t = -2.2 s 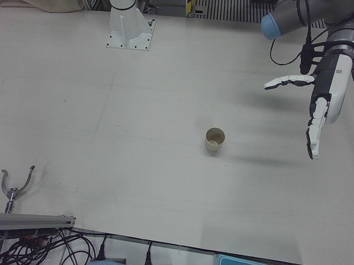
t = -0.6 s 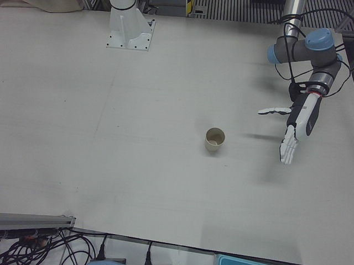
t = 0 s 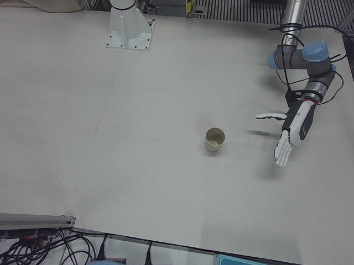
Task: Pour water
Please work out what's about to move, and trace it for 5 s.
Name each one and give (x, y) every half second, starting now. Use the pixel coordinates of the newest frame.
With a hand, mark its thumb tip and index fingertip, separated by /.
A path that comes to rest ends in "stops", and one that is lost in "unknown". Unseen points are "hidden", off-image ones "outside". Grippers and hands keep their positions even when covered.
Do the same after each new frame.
beige cup: (215, 139) (215, 139) (215, 139) (215, 139) (215, 139) (215, 139) (218, 138) (219, 136) (217, 133) (214, 130) (211, 129)
white five-fingered robot hand: (257, 117)/(277, 163) (243, 119)/(256, 163) (229, 120)/(236, 163) (219, 121)/(221, 162) (212, 122)/(214, 163) (210, 125)/(209, 162) (216, 126)/(209, 152) (221, 126)/(208, 144) (218, 122)/(205, 142) (215, 118)/(202, 140) (212, 116)/(198, 140)

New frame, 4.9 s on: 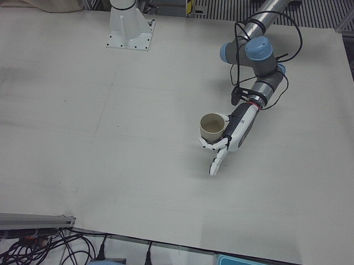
beige cup: (212, 128) (208, 131) stops
white five-fingered robot hand: (213, 115)/(199, 139) (209, 119)/(196, 142) stops

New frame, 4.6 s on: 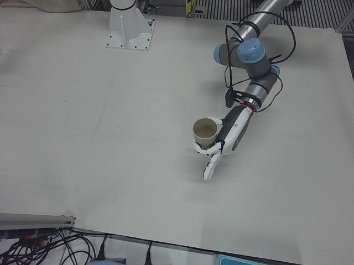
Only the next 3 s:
beige cup: (205, 132) (206, 133) (208, 133) (209, 133) (192, 130) (140, 118) (74, 90)
white five-fingered robot hand: (205, 119)/(194, 144) (207, 119)/(196, 144) (208, 119)/(197, 144) (209, 120)/(198, 144) (193, 117)/(180, 142) (144, 105)/(127, 129) (81, 81)/(62, 100)

